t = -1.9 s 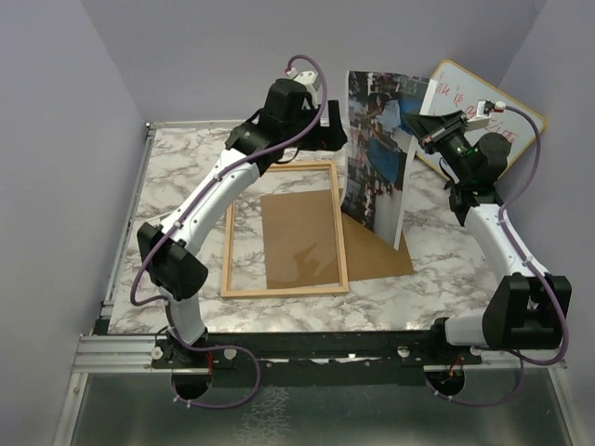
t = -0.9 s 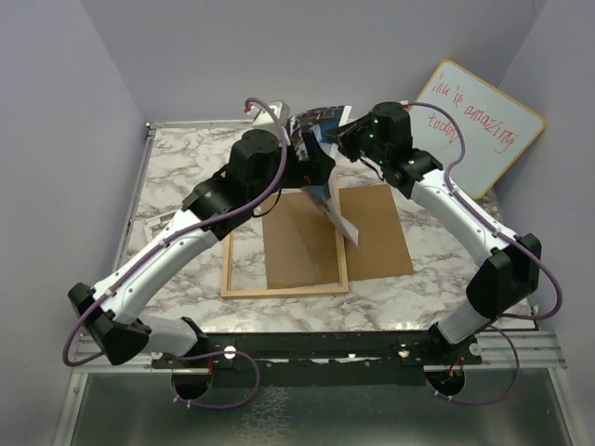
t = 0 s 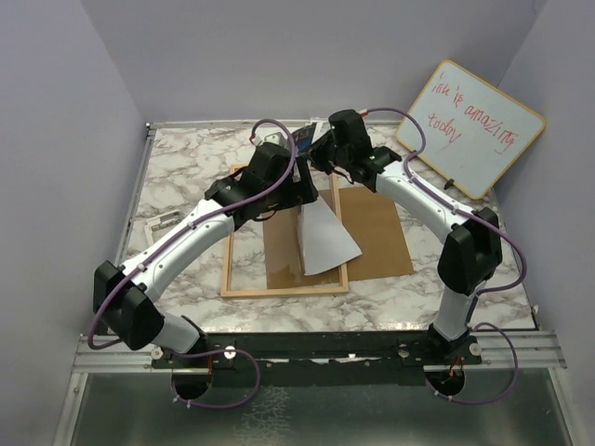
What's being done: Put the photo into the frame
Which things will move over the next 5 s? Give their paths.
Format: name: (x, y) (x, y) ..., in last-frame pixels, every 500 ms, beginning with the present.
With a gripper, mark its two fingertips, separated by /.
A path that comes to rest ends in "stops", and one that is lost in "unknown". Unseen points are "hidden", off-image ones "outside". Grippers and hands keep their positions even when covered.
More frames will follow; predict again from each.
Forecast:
printed photo with white back: (314, 203) (294, 217) (292, 217) (291, 217) (290, 217) (289, 218) (285, 218) (286, 219) (290, 223) stops
robot's left gripper: (284, 201)/(316, 193) (273, 212)/(288, 208) (229, 221)/(255, 211) (215, 229)/(245, 217) (217, 237)/(245, 227) (216, 238)/(245, 228) (224, 239)/(252, 230) (232, 239)/(259, 227) (232, 238)/(258, 226) (230, 237)/(256, 225) (225, 231)/(251, 218)
robot's right gripper: (300, 153)/(302, 155) (296, 155)/(298, 157) (316, 169)/(331, 179) (338, 224)/(360, 230) (337, 239)/(348, 243) (335, 240)/(351, 245) (338, 248)/(341, 249) (332, 251)/(337, 253) (338, 262)/(338, 262) (343, 265)/(343, 265) (333, 258)/(348, 262)

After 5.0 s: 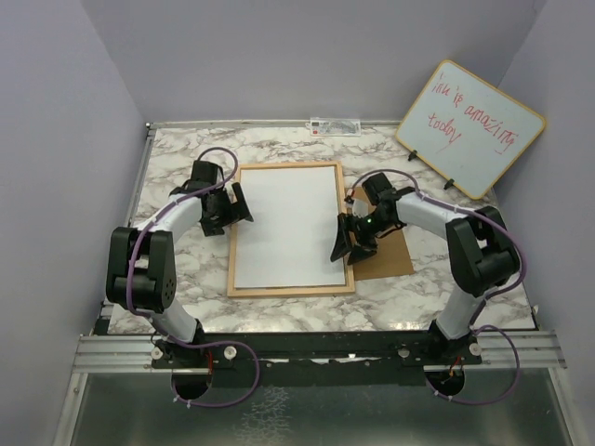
printed photo with white back: (289, 227) (289, 227) (278, 224) (258, 223) (244, 222) (238, 223) (231, 224) (225, 224) (218, 225) (217, 225) (224, 226)
wooden picture frame: (291, 230) (291, 230) (279, 226) (259, 225) (244, 224) (237, 224) (230, 225) (224, 225) (218, 226) (217, 226) (224, 227)
brown backing board: (335, 235) (335, 235) (332, 233) (328, 231) (326, 230) (325, 230) (324, 230) (324, 230) (325, 230) (325, 230) (329, 225)
robot's left gripper: (225, 231)/(251, 219) (225, 217)/(251, 205) (228, 205)/(254, 193) (232, 197)/(258, 185) (292, 181)/(319, 176) (314, 211)/(342, 208) (296, 216)/(325, 213) (278, 218)/(307, 214) (280, 196)/(308, 193) (295, 178)/(321, 182) (308, 181)/(332, 187)
robot's right gripper: (333, 258)/(348, 262) (338, 242)/(359, 246) (318, 224)/(336, 230) (291, 218)/(306, 223) (362, 197)/(379, 211) (380, 231)/(396, 247) (374, 231)/(388, 245) (376, 230)/(390, 245) (390, 230)/(406, 244) (373, 266)/(388, 279) (374, 244)/(388, 259)

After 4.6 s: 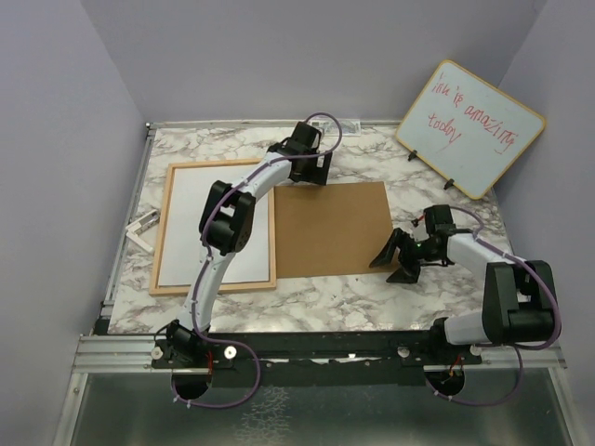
printed photo with white back: (217, 225) (226, 226) (235, 227) (237, 252) (237, 253) (237, 254) (237, 254) (237, 254) (237, 254) (239, 247) (244, 234)
wooden picture frame: (217, 226) (226, 227) (235, 228) (237, 253) (237, 254) (237, 255) (237, 255) (237, 255) (237, 255) (239, 248) (244, 235)
brown backing board: (325, 230) (330, 224) (335, 218) (344, 225) (347, 233) (349, 240) stops
robot's left gripper: (297, 178)/(323, 183) (307, 181)/(331, 187) (298, 191)/(321, 199) (295, 208)/(316, 217) (298, 213)/(321, 222) (300, 219)/(325, 224) (258, 193)/(287, 189) (200, 190)/(229, 176) (185, 198)/(212, 180) stops
robot's right gripper: (372, 264)/(387, 278) (376, 238)/(391, 253) (387, 202)/(403, 215) (385, 192)/(403, 203) (389, 198)/(408, 209) (403, 205)/(425, 216) (316, 222)/(334, 224) (290, 235)/(301, 235) (290, 240)/(293, 240) (292, 231)/(296, 232) (296, 216)/(299, 217)

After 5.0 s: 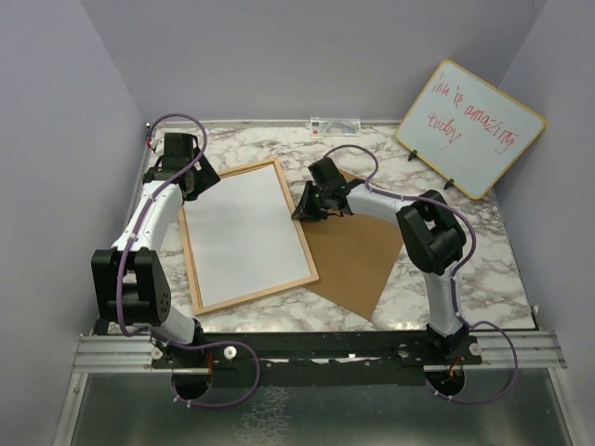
printed photo with white back: (244, 234) (239, 227) (233, 219) (233, 219) (233, 219) (233, 219) (231, 216) (226, 212) stops
wooden picture frame: (244, 235) (239, 228) (233, 220) (233, 220) (233, 220) (233, 220) (231, 217) (226, 213) stops
brown backing board: (350, 242) (350, 242) (350, 242) (350, 242) (350, 242) (349, 246) (353, 262) (357, 287) (355, 291) (355, 291) (362, 287)
robot's left gripper: (183, 200)/(210, 182) (183, 202)/(210, 184) (199, 203)/(226, 187) (273, 192)/(288, 187) (292, 202)/(301, 198) (307, 220)/(314, 218) (290, 228)/(302, 225) (293, 226)/(310, 225) (292, 225)/(316, 225) (269, 263)/(300, 265) (275, 290)/(304, 288)
robot's right gripper: (296, 216)/(299, 217) (288, 207)/(291, 208) (300, 204)/(314, 212) (298, 197)/(303, 201) (296, 205)/(301, 208) (304, 210)/(309, 211) (317, 211)/(324, 210) (363, 218)/(379, 228) (376, 230)/(397, 241) (409, 223)/(432, 239) (409, 225)/(430, 243)

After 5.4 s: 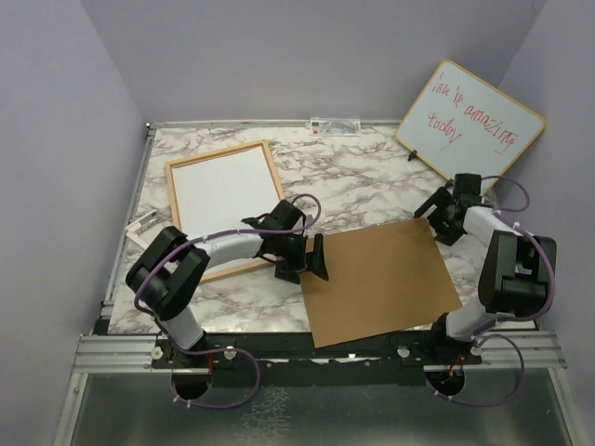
printed photo with white back: (230, 211) (242, 206) (248, 204) stops
wooden picture frame: (230, 212) (242, 206) (248, 205) stops
brown backing board: (377, 280) (396, 268) (409, 260) (415, 256) (416, 256) (419, 255) (420, 255) (408, 252) (395, 250) (381, 252) (372, 257)
robot's left gripper: (302, 281)/(328, 278) (325, 266)/(351, 262) (356, 244)/(377, 242) (350, 229)/(375, 229) (336, 234)/(364, 230) (337, 235)/(365, 229) (346, 237)/(373, 231) (345, 238)/(372, 232) (335, 227)/(363, 223) (302, 226)/(331, 221) (289, 247)/(318, 244)
robot's right gripper: (416, 217)/(434, 238) (437, 206)/(453, 227) (419, 209)/(432, 230) (430, 210)/(446, 233) (463, 212)/(483, 233) (465, 215)/(488, 233) (457, 206)/(478, 224) (454, 204)/(474, 220) (447, 205)/(464, 222) (427, 214)/(440, 233) (425, 218)/(438, 238)

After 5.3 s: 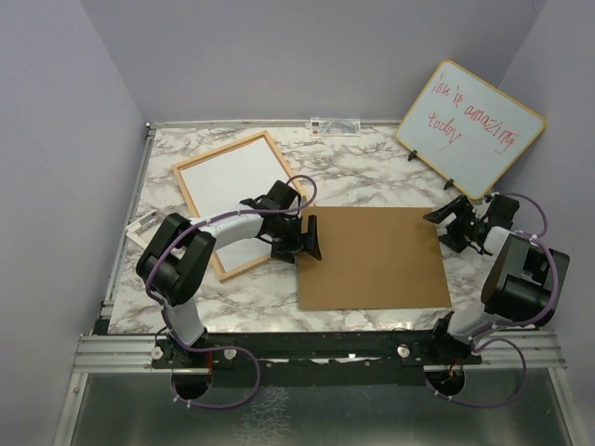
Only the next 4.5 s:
brown backing board: (372, 257) (373, 251) (360, 213) (339, 158) (311, 141) (308, 139) (309, 134) (328, 116) (350, 118) (351, 149)
robot's left gripper: (296, 261)/(320, 257) (310, 248)/(320, 243) (324, 199)/(325, 199) (291, 142)/(291, 142) (262, 131)/(262, 130) (259, 131)/(259, 130) (253, 133)/(257, 116) (232, 112)/(241, 90) (208, 147)/(225, 125) (185, 210)/(208, 189)
robot's right gripper: (425, 219)/(438, 238) (425, 216)/(437, 235) (425, 221)/(438, 242) (384, 164)/(410, 167) (324, 191)/(344, 165) (321, 170)/(333, 155) (329, 155)/(329, 155) (350, 143)/(350, 143) (367, 131)/(367, 131) (375, 139)/(375, 139)

